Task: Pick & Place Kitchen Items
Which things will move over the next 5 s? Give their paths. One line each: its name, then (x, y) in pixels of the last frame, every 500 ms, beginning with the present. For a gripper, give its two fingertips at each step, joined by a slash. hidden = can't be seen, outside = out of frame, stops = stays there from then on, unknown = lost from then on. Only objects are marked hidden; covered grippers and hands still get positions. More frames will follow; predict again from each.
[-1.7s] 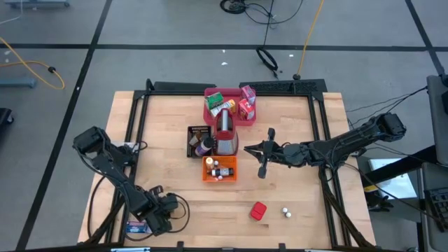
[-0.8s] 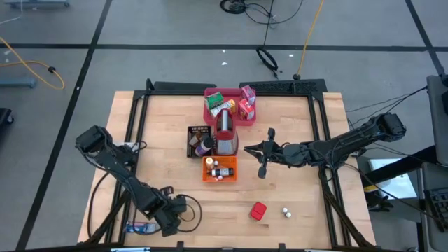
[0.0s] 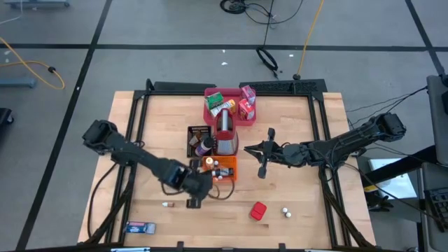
robot's left gripper: (207, 183)/(207, 186) (222, 168)/(222, 171) (224, 159)/(224, 163) (224, 159)/(224, 163) (224, 159)/(224, 163) (224, 159)/(224, 163) (225, 159)/(225, 163) (225, 158)/(225, 163) (227, 152)/(228, 164) (216, 170)/(216, 182) (190, 188)/(190, 200)

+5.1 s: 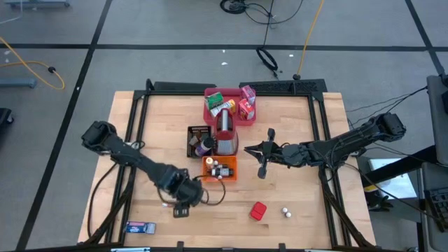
robot's left gripper: (187, 191)/(187, 203) (168, 196)/(169, 209) (165, 195)/(166, 207) (167, 198)/(167, 210) (166, 197)/(167, 209) (166, 198)/(166, 207) (167, 203)/(167, 204) (173, 205)/(173, 207) (196, 196)/(195, 198) (217, 173)/(216, 176) (223, 150)/(223, 154)

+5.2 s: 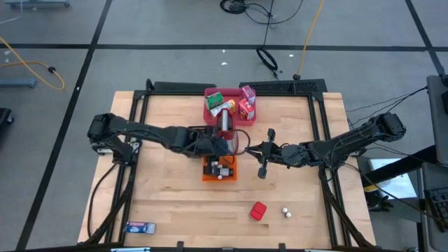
robot's right gripper: (245, 149)/(245, 148) (245, 149)/(245, 148) (245, 149)/(245, 148) (245, 149)/(245, 148) (249, 182)/(249, 181) (264, 205)/(263, 205) (279, 220)/(279, 220) (287, 215)/(287, 215) (286, 209)/(286, 206) stops

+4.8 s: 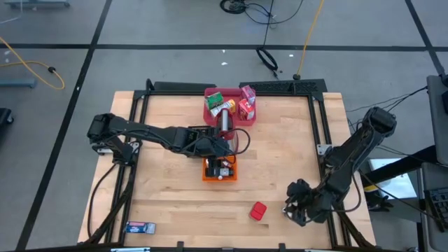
small dark bottle with silver cap: (284, 211) (284, 211) (284, 211) (284, 211) (284, 211) hidden (273, 188) (262, 176) (251, 169) (240, 165) (231, 163)
robot's right gripper: (285, 210)/(286, 204) (284, 212)/(286, 205) (283, 212)/(284, 205) (281, 211)/(283, 205) (282, 210)/(283, 208) (280, 207)/(281, 204) (274, 194)/(274, 191) (259, 179)/(259, 176) (248, 170)/(248, 168) (237, 167)/(237, 164) (230, 163)/(230, 160)

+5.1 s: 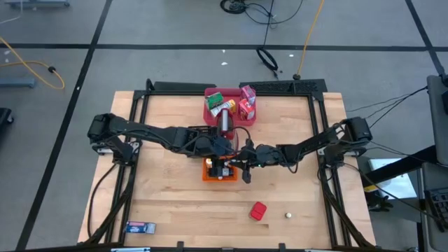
robot's right gripper: (229, 162)/(229, 160) (228, 162)/(229, 159) (228, 164)/(229, 158) (231, 175)/(230, 168) (248, 199)/(245, 193) (255, 208)/(248, 197) (263, 217)/(254, 206) (263, 214)/(254, 203) (264, 216)/(255, 204) (261, 217)/(253, 206) (260, 215)/(254, 208)

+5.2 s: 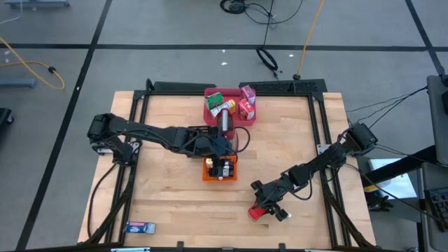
clear container with red lid: (256, 212) (253, 203) (252, 185) (255, 166) (257, 156) (257, 150) (257, 150) (257, 152) (256, 153) (256, 156) (256, 157)
robot's left gripper: (231, 147)/(231, 157) (231, 147)/(231, 157) (231, 147)/(232, 157) (236, 146)/(236, 157) (243, 143)/(244, 155) (244, 143)/(245, 154) (245, 142)/(245, 154) (246, 142)/(246, 154) (246, 143)/(245, 155) (247, 145)/(246, 157) (247, 148)/(245, 162)
robot's right gripper: (259, 215)/(254, 208) (255, 211)/(251, 204) (250, 190)/(248, 181) (253, 166)/(254, 157) (254, 158)/(256, 149) (253, 152)/(256, 143) (252, 155)/(254, 146) (252, 157)/(253, 148) (252, 158)/(253, 149) stops

